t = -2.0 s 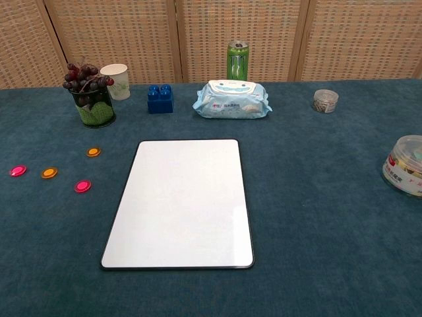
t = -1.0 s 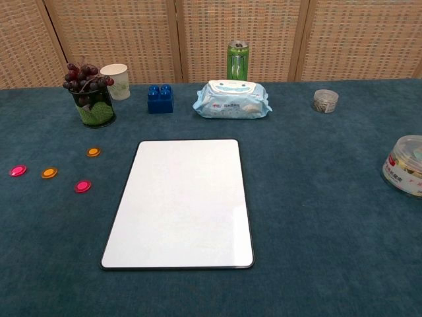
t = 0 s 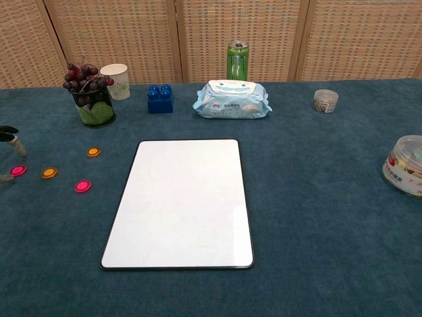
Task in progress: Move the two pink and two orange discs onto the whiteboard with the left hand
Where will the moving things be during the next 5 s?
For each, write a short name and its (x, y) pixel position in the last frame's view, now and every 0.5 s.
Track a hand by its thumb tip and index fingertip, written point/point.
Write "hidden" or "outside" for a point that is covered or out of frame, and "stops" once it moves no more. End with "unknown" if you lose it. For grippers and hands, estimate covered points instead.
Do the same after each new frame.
pink disc: (18, 170) (18, 170) (17, 171) (49, 154) (119, 164) (147, 172) stops
pink disc: (82, 186) (82, 186) (82, 186) (82, 186) (82, 186) (82, 186) (82, 186) (82, 186) (82, 186) (81, 188) (109, 174)
left hand: (14, 178)/(25, 156) (15, 178)/(24, 162) (13, 178)/(18, 164) (44, 160)/(53, 147) (114, 170)/(122, 157) (137, 176)/(156, 138) (94, 177)/(117, 145) (70, 189)/(90, 163) (75, 193)/(91, 174) (76, 195)/(86, 180) (104, 182)/(114, 166)

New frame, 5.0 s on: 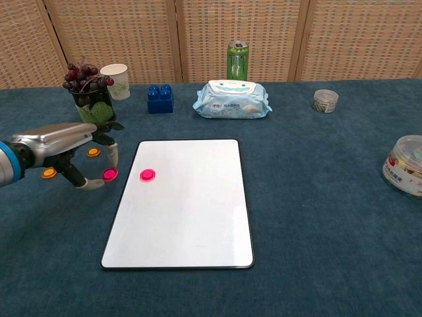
pink disc: (109, 174) (135, 187) (139, 194) stops
orange disc: (49, 173) hidden hidden (49, 173) (49, 173) (49, 173) (49, 173) (47, 175) (55, 166) (118, 152) (171, 168)
left hand: (104, 182)/(114, 166) (131, 195)/(140, 180) (126, 195)/(146, 163) (89, 179)/(113, 135) (32, 173)/(49, 147) (30, 178)/(44, 157) (40, 180)/(52, 163) (43, 181)/(49, 167) (51, 173)/(58, 159) (113, 160)/(122, 146) (167, 175)/(173, 161)

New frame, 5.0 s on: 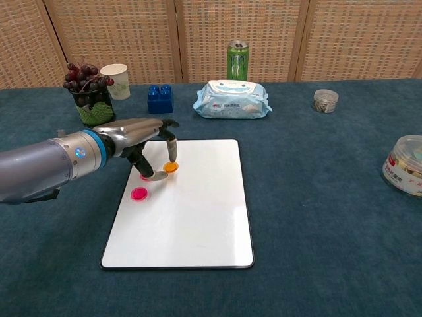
orange disc: (171, 167) (173, 178) stops
orange disc: hidden hidden (94, 152) hidden (94, 152) (93, 153) (92, 152) (102, 148) (125, 160) (140, 191) (150, 194)
left hand: (167, 174)/(173, 161) (166, 179)/(176, 161) (149, 164)/(166, 132) (100, 152)/(114, 123) (91, 156)/(102, 137) (89, 159)/(97, 145) (92, 158)/(96, 146) (100, 155)/(107, 142) (123, 167)/(132, 154) (137, 199)/(148, 185) (146, 203)/(158, 189)

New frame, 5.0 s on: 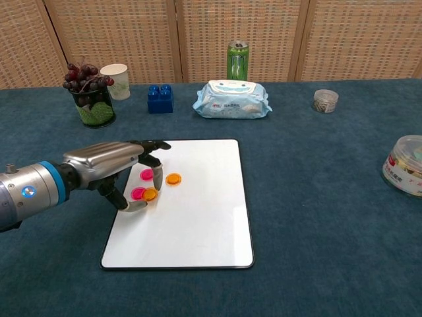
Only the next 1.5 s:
orange disc: (150, 194) (156, 197) (158, 199) (158, 200)
left hand: (146, 203)/(158, 189) (153, 205)/(164, 191) (155, 207)/(166, 192) (154, 207)/(169, 188)

